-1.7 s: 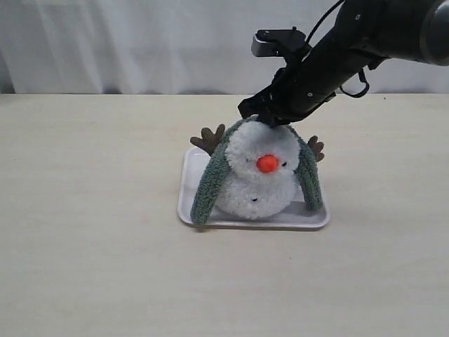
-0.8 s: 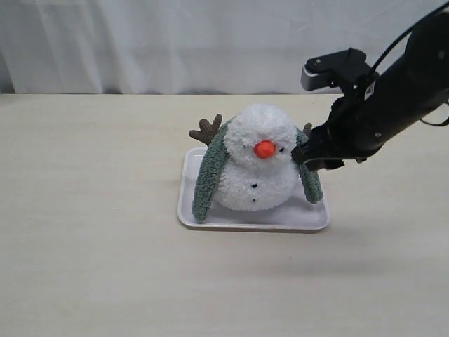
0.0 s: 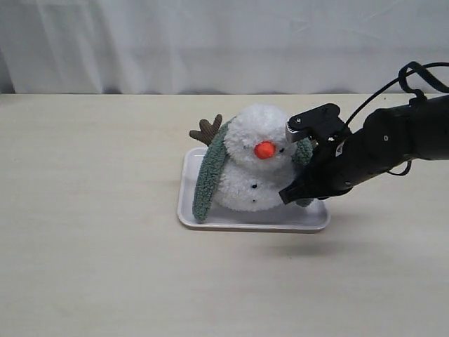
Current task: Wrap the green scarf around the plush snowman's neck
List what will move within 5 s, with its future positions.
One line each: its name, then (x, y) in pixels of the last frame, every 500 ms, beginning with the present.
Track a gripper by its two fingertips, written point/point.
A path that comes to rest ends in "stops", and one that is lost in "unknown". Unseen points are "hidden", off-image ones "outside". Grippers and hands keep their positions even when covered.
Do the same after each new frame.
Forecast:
green fuzzy scarf: (251, 170) (249, 172) (248, 175) (248, 177) (250, 179) stops
robot's right gripper: (304, 189)/(308, 187) (299, 218)/(301, 217) (288, 229)/(290, 228) (285, 218)/(293, 215) (285, 200)/(309, 189) (298, 142)/(301, 142) (299, 141)/(302, 140) (219, 179)/(255, 165) (185, 225)/(220, 216) (185, 205)/(219, 202) (189, 204)/(215, 201)

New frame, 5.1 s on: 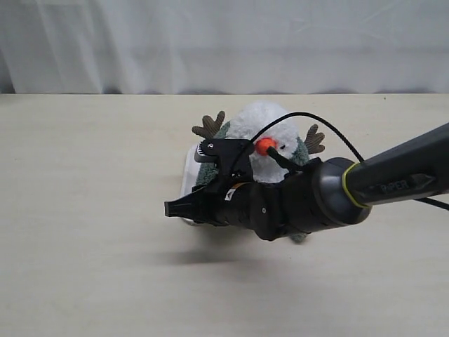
green fuzzy scarf: (252, 178) (252, 180) (264, 184) (275, 189) (281, 192) (276, 193) (271, 193) stops
white plush snowman: (259, 155) (257, 157) (258, 160) (260, 163) (267, 168) stops
white rectangular tray: (255, 187) (254, 189) (255, 189) (258, 191) (265, 197) stops
robot's right gripper: (191, 202)/(210, 200) (196, 211)/(199, 210) (229, 228)/(231, 226) (272, 236)/(274, 234) (280, 241)/(282, 239) (293, 248)/(318, 230) (307, 223)/(335, 216) (312, 221)/(340, 217) (320, 228)/(323, 227) (286, 228)/(289, 228) (276, 235)/(306, 232)

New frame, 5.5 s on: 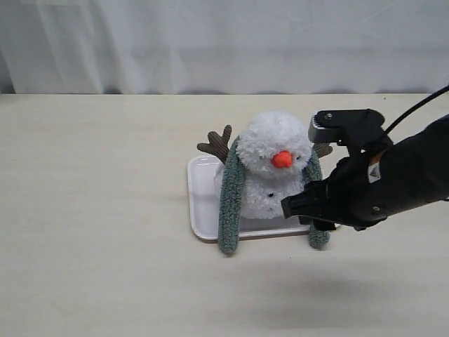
robot's right gripper: (299, 216)/(333, 211) (380, 136)/(384, 135) outside outside outside outside outside outside outside outside outside

